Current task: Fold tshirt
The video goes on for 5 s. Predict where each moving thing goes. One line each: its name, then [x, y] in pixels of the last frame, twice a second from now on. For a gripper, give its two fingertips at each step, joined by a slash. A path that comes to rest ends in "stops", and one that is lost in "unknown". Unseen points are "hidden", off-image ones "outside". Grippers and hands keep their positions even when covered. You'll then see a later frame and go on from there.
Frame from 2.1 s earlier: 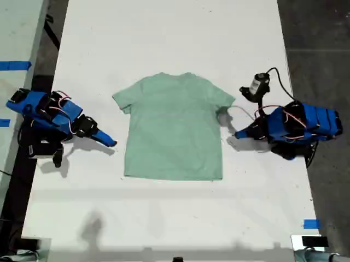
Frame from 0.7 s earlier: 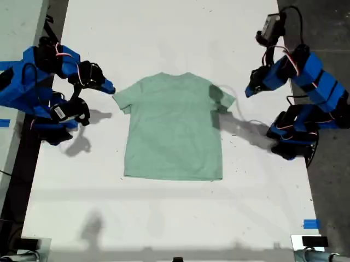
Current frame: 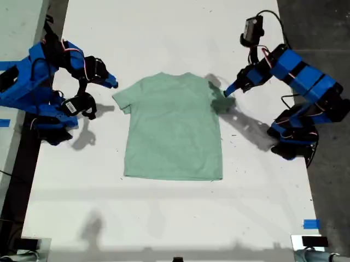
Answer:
green t-shirt: [174, 127] [174, 127] [183, 123] [183, 124] [179, 126] [179, 126] [179, 126] [179, 126] [176, 125] [174, 124] [171, 123]
robot's left gripper: [112, 85]/[114, 85] [115, 87]/[117, 86] [115, 88]/[117, 88] [115, 90]/[117, 90] [116, 91]/[118, 90] [118, 89]/[123, 88] [120, 87]/[136, 85] [124, 93]/[138, 94] [126, 93]/[127, 94] [122, 84]/[123, 84] [145, 84]/[145, 84]
robot's right gripper: [244, 89]/[231, 92] [240, 100]/[228, 103] [240, 97]/[239, 97] [230, 83]/[230, 83] [190, 105]/[186, 107] [208, 97]/[193, 102] [226, 101]/[212, 106] [233, 104]/[220, 108] [243, 108]/[232, 110] stops

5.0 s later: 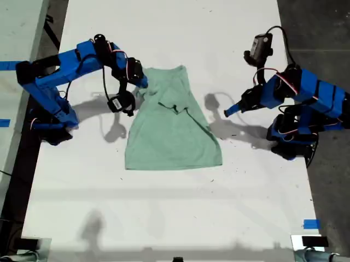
green t-shirt: [171, 123] [173, 124] [173, 124] [173, 124] [173, 124] [173, 124] [177, 124] [180, 126] [172, 126] [168, 130] [168, 130]
robot's left gripper: [145, 84]/[145, 84] [163, 98]/[172, 99] [147, 93]/[160, 95] [130, 117]/[145, 118] [123, 127]/[139, 127] [123, 131]/[138, 132] [122, 132]/[137, 133] [122, 133]/[137, 133] [123, 133]/[138, 133] [121, 133]/[136, 134] [120, 138]/[135, 140]
robot's right gripper: [242, 109]/[231, 112] [242, 111]/[231, 114] [242, 112]/[231, 115] [242, 118]/[234, 120] [240, 125]/[227, 130] [228, 141]/[215, 147] [223, 146]/[221, 147] [223, 143]/[223, 144] [197, 160]/[196, 160] [201, 159]/[189, 166] [209, 151]/[197, 158]

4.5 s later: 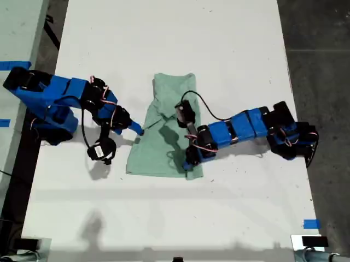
green t-shirt: [168, 130] [168, 130] [167, 130] [161, 133] stops
robot's left gripper: [121, 133]/[136, 134] [120, 138]/[135, 140] [128, 144]/[132, 145] [124, 138]/[124, 138] [143, 146]/[143, 146] [145, 151]/[155, 153] [125, 144]/[138, 146] [117, 154]/[131, 158] [117, 153]/[130, 157] [125, 153]/[126, 154] [134, 151]/[134, 151]
robot's right gripper: [201, 159]/[189, 166] [209, 151]/[197, 158] [210, 151]/[198, 158] [211, 152]/[199, 159] [213, 153]/[201, 160] [218, 153]/[207, 160] [220, 153]/[208, 159] [210, 156]/[196, 163] [206, 158]/[190, 166] [209, 157]/[193, 166] [212, 155]/[196, 164]

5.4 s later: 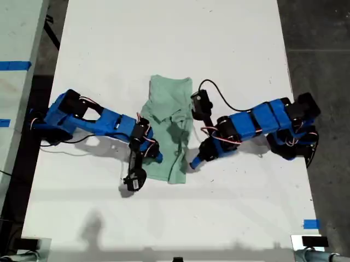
green t-shirt: [164, 132] [162, 131] [161, 131] [161, 131] [161, 131] [162, 131] [164, 131] [166, 131] [169, 125] [172, 116] [172, 116]
robot's left gripper: [147, 157]/[157, 160] [137, 152]/[150, 156] [115, 159]/[126, 162] [117, 163]/[126, 164] [124, 169]/[131, 172] [133, 171]/[133, 171] [135, 175]/[135, 175] [139, 177]/[140, 177] [153, 122]/[154, 122] [151, 99]/[152, 99] [129, 57]/[143, 54]
robot's right gripper: [214, 155]/[198, 164] [214, 155]/[198, 164] [204, 162]/[188, 169] [187, 173]/[172, 178] [182, 177]/[168, 181] [177, 179]/[176, 180] [187, 183]/[186, 183] [192, 180]/[191, 181] [192, 131]/[191, 132] [194, 109]/[192, 109] [219, 76]/[200, 78]

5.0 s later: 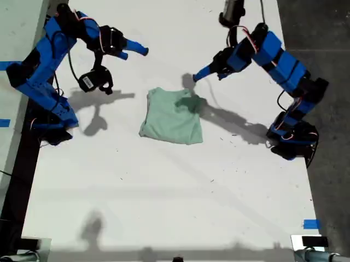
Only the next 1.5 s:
robot's left gripper: [129, 57]/[143, 54] [119, 89]/[130, 86] [120, 133]/[120, 133] [115, 139]/[118, 136]
robot's right gripper: [219, 76]/[200, 78] [245, 104]/[230, 105] [243, 132]/[243, 132] [239, 139]/[237, 139]

